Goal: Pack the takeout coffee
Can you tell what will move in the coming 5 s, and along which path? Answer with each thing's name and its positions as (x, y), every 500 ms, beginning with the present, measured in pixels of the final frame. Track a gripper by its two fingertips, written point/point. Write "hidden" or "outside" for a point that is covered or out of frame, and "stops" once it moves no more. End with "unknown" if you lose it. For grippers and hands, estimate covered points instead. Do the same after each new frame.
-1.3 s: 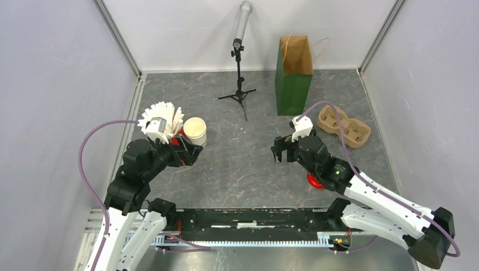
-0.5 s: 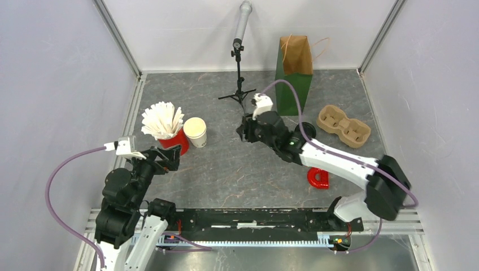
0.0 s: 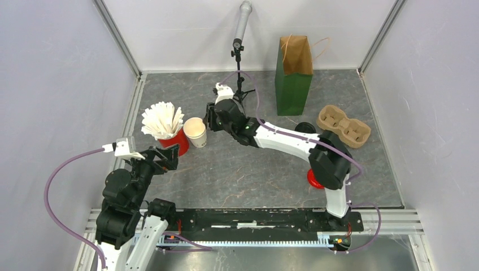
white paper cup: (195, 131) (195, 131) (195, 131) (195, 131) (199, 131) (222, 134) (248, 143) (251, 149) (254, 155) stops
white paper cup: (196, 133) (196, 133) (196, 133) (196, 133) (200, 133) (223, 136) (249, 145) (251, 151) (254, 157) stops
robot's left gripper: (157, 146)/(177, 143) (157, 146)/(177, 143) (157, 146)/(176, 143) (157, 147)/(176, 143) (157, 147)/(176, 143) (159, 146)/(179, 142) (193, 146)/(204, 144) (214, 151)/(219, 149) (232, 158)/(237, 156) (236, 159)/(241, 157) (237, 163)/(242, 161)
robot's right gripper: (204, 120)/(211, 118) (202, 117)/(208, 116) (204, 120)/(209, 119) (203, 119)/(208, 118) (205, 119)/(205, 119) (233, 121)/(233, 121) (264, 138)/(264, 138) (268, 142)/(268, 142) (265, 146)/(265, 146) stops

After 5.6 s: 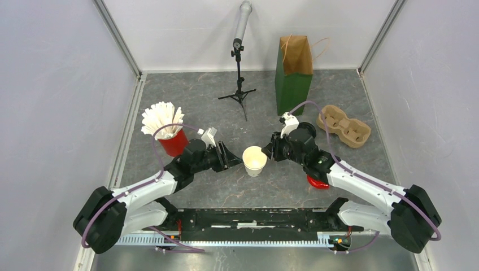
robot's right gripper: (263, 149)/(267, 148) (263, 152)/(267, 150) (263, 152)/(264, 151) (264, 149)/(267, 148) (263, 150)/(265, 149) (264, 150)/(264, 150) (262, 148)/(262, 148) (261, 149)/(261, 149) (260, 150)/(260, 150) stops

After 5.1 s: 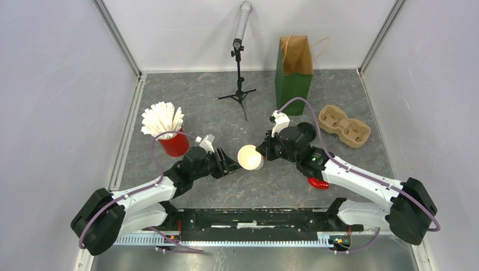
robot's left gripper: (236, 169)/(242, 166) (233, 165)/(240, 163) (231, 160)/(241, 161) (253, 160)/(259, 163) (255, 163)/(259, 165) (257, 163)/(258, 164) (258, 162)/(258, 162) (260, 157)/(260, 157) stops
robot's right gripper: (257, 148)/(257, 148) (257, 147)/(259, 146) (261, 145)/(267, 143) (277, 148)/(288, 144) (280, 147)/(290, 144) (278, 150)/(288, 147) (275, 152)/(284, 149) (266, 158)/(274, 155) (263, 157)/(270, 155) stops

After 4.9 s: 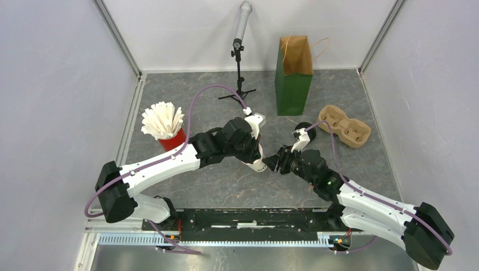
white paper cup: (253, 157) (255, 159) (256, 159) (256, 159) (255, 160) (255, 159) (252, 151) (243, 143) (224, 146) (209, 149) (202, 150)
white paper cup: (254, 159) (257, 161) (258, 161) (258, 162) (258, 162) (258, 164) (258, 163) (258, 162) (254, 164) (234, 161) (227, 156)
robot's left gripper: (260, 156)/(260, 156) (261, 156)/(261, 156) (261, 157)/(261, 157) (261, 157)/(261, 157) (261, 158)/(261, 158) (261, 157)/(261, 157) (260, 150)/(260, 150) (246, 143)/(246, 143) (223, 148)/(223, 148) (208, 152)/(208, 152) (203, 154)/(203, 154)
robot's right gripper: (263, 159)/(270, 158) (265, 157)/(271, 156) (265, 155)/(271, 154) (265, 154)/(271, 153) (263, 154)/(270, 154) (264, 160)/(271, 160) (265, 160)/(272, 159) (264, 156)/(270, 155) (263, 154)/(265, 154) (229, 130)/(230, 130) (229, 134)/(237, 132)

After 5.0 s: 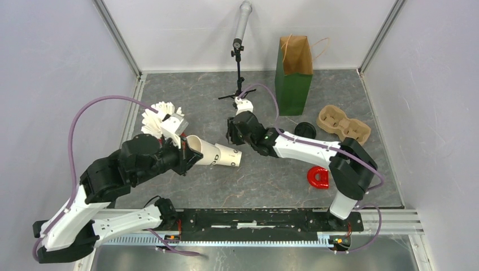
white paper cup: (202, 150) (234, 166) (249, 170) (254, 170) stops
white paper cup: (227, 156) (231, 147) (231, 140) (233, 138) (234, 137) (232, 141) (228, 141) (219, 134) (211, 127) (205, 123) (204, 121)
robot's left gripper: (203, 154)/(203, 154) (240, 165)/(240, 165) (257, 169)/(257, 169) (243, 134)/(254, 138) (223, 125)/(232, 124) (221, 128)/(230, 126) (222, 136)/(228, 135) (226, 134)/(226, 134) (224, 121)/(224, 121) (212, 117)/(212, 117) (210, 113)/(223, 117)
robot's right gripper: (228, 134)/(237, 132) (279, 124)/(299, 124) (290, 127)/(311, 128) (287, 134)/(308, 131) (284, 138)/(304, 133) (286, 138)/(306, 133) (288, 138)/(308, 133) (288, 138)/(308, 133) (288, 138)/(307, 134) (288, 140)/(308, 134) (288, 143)/(308, 137)

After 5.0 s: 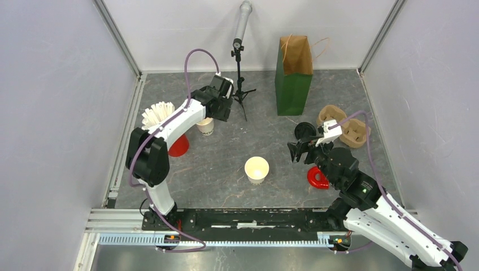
robot's left gripper: (210, 113)/(223, 117) (211, 112)/(231, 118) (211, 153)/(227, 159) (208, 149)/(224, 156) stops
robot's right gripper: (288, 143)/(308, 137) (293, 145)/(308, 142) (295, 135)/(303, 134) (296, 129)/(300, 128) (297, 128)/(298, 127) (297, 129)/(298, 129) (297, 127)/(297, 127) (296, 133)/(297, 133) stops

